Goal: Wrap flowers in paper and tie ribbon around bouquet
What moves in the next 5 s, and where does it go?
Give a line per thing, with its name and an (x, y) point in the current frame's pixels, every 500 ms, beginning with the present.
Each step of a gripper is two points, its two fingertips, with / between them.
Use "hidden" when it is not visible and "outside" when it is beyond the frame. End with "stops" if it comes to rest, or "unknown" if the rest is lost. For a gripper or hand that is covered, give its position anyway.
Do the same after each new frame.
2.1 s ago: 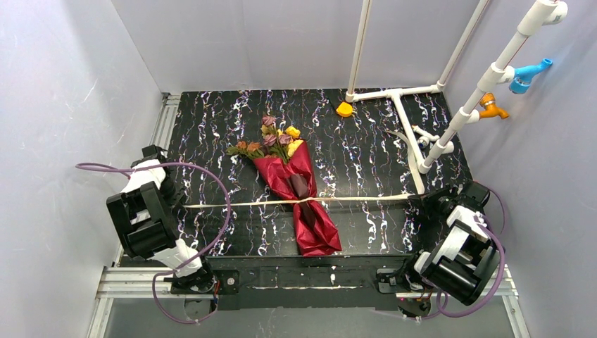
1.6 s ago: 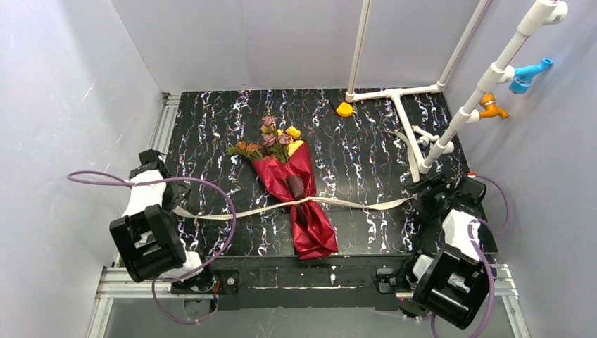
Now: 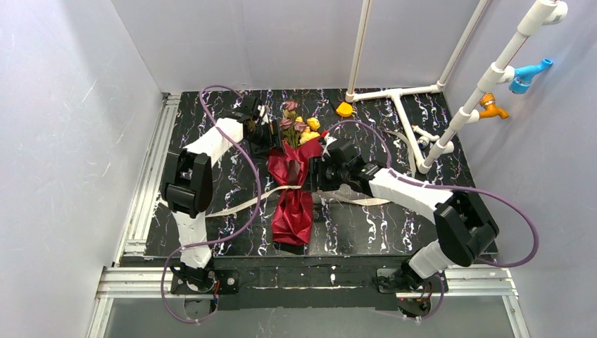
left gripper: (277, 146)/(262, 154) (273, 150)/(252, 158) (266, 164)/(243, 171) (261, 173)/(238, 180) (258, 178)/(235, 187) (257, 184)/(231, 202) (266, 186)/(252, 211) (263, 198)/(260, 214) (250, 200)/(248, 211) (236, 200)/(235, 207) (226, 196)/(223, 204)
right gripper: (311, 166)/(312, 190) (293, 185)/(288, 213) (281, 183)/(280, 211) (286, 193)/(283, 218) (300, 200)/(293, 224) (319, 171)/(317, 194) (329, 178)/(339, 200) (328, 183)/(335, 201) (333, 186)/(338, 198) (340, 188)/(343, 196) (347, 187)/(352, 193)

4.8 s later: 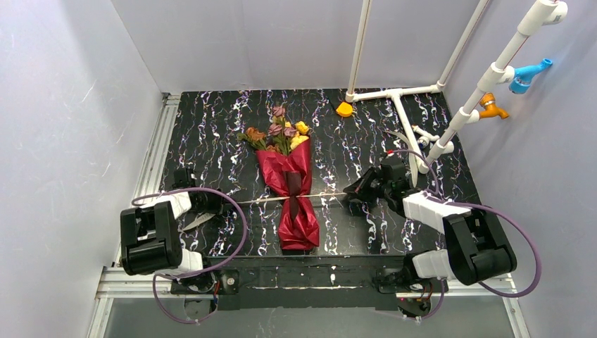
cream ribbon: (295, 196) (290, 197) (289, 197) (289, 197) (289, 197) (289, 197) (289, 197) (289, 197) (285, 196) (284, 192) (282, 189)
left gripper: (227, 201)/(226, 204) (223, 178)/(210, 200) (271, 162)/(268, 179) (363, 178)/(345, 194) (386, 200)/(356, 209) (375, 199)/(351, 210) (354, 197)/(346, 201) (341, 187)/(337, 189) (313, 180)/(308, 182) (291, 177)/(286, 179) (284, 170)/(280, 174)
right gripper: (344, 190)/(346, 194) (352, 177)/(369, 188) (365, 178)/(383, 189) (399, 166)/(412, 180) (409, 167)/(421, 181) (406, 169)/(420, 182) (399, 171)/(415, 180) (394, 173)/(410, 179) (388, 162)/(403, 174) (369, 164)/(383, 177) (359, 168)/(374, 181)

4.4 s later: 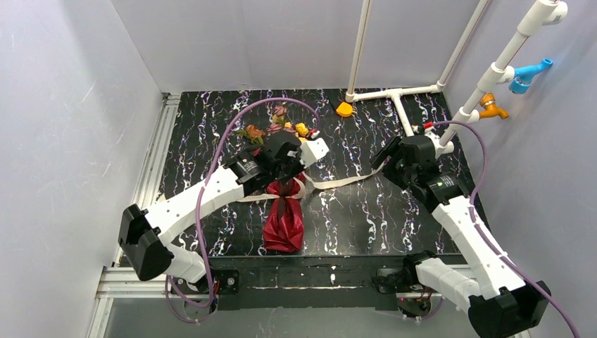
left gripper: (292, 178)/(287, 180) (285, 172)/(281, 175) (282, 169)/(279, 172) (281, 173)/(278, 177) stops
right gripper: (371, 163)/(384, 176) (362, 167)/(376, 180) (342, 168)/(359, 182) (317, 169)/(334, 182) (308, 173)/(320, 187) (303, 184)/(314, 201) (305, 183)/(313, 197) (304, 186)/(314, 202) (304, 184)/(314, 199) stops

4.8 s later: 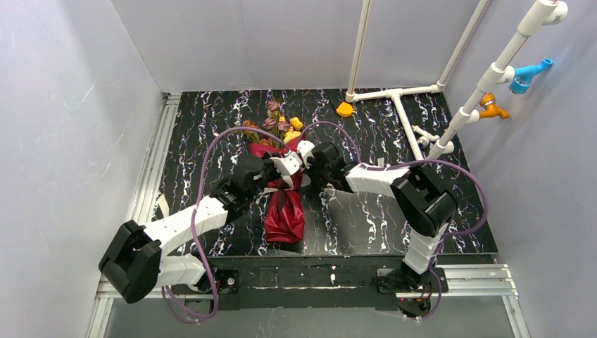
left gripper: (281, 175)/(278, 178) (277, 177)/(274, 180) (274, 179)/(270, 182) (270, 181)/(267, 184) (270, 182)/(267, 190) (270, 183)/(268, 197) (270, 184)/(269, 204) (267, 180)/(265, 195) (263, 176)/(259, 185) (258, 172)/(251, 176) (240, 171)/(231, 178)
right gripper: (305, 180)/(314, 191) (297, 186)/(307, 200) (290, 192)/(300, 209) (282, 198)/(293, 218) (287, 196)/(300, 211) (295, 192)/(310, 199) (303, 188)/(320, 187) (306, 189)/(323, 185) (307, 190)/(325, 186) stops

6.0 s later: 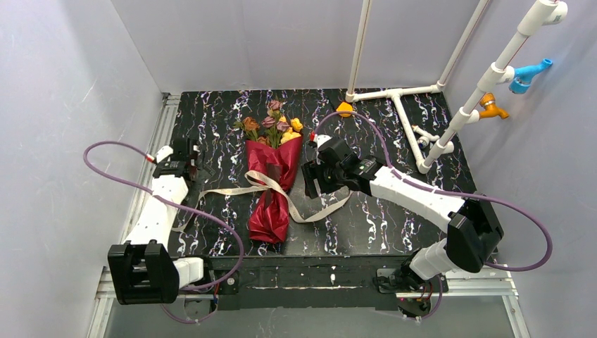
left gripper: (206, 169)/(193, 181) (220, 169)/(204, 187) (250, 158)/(238, 166) (257, 168)/(246, 171) (255, 172)/(248, 173) (249, 173)/(242, 175) (236, 171)/(226, 179) (224, 170)/(210, 182) (211, 169)/(195, 186) (204, 178)/(191, 197) (202, 191)/(193, 203)

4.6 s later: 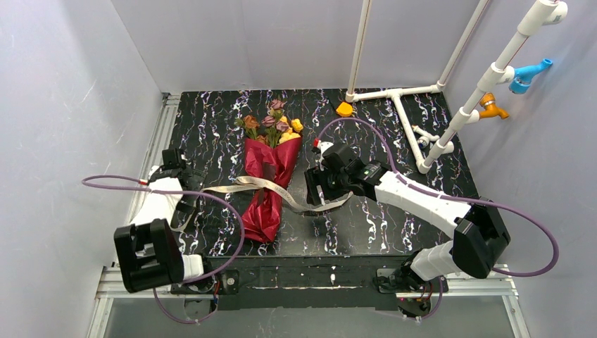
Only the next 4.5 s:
flower bouquet in red paper: (268, 170) (268, 170) (268, 170) (268, 170) (268, 170) (268, 170) (268, 170) (275, 173) (282, 176) (284, 176)
cream ribbon: (267, 188) (267, 188) (272, 189) (275, 188) (277, 187) (280, 187) (282, 188) (289, 189) (296, 190) (296, 190)
left gripper: (202, 181)/(189, 200) (202, 192)/(195, 199) (209, 206)/(206, 211) (239, 178)/(236, 181) (272, 145)/(268, 146) (269, 163)/(264, 165) (259, 193)/(252, 196) (268, 196)/(261, 201) (277, 197)/(271, 204) (269, 190)/(263, 197)
right gripper: (312, 204)/(328, 199) (312, 205)/(329, 201) (311, 204)/(328, 199) (309, 201)/(327, 196) (308, 198)/(326, 194) (307, 197)/(324, 192) (305, 196)/(323, 191) (310, 194)/(327, 190) (315, 192)/(331, 188) (299, 195)/(313, 196)

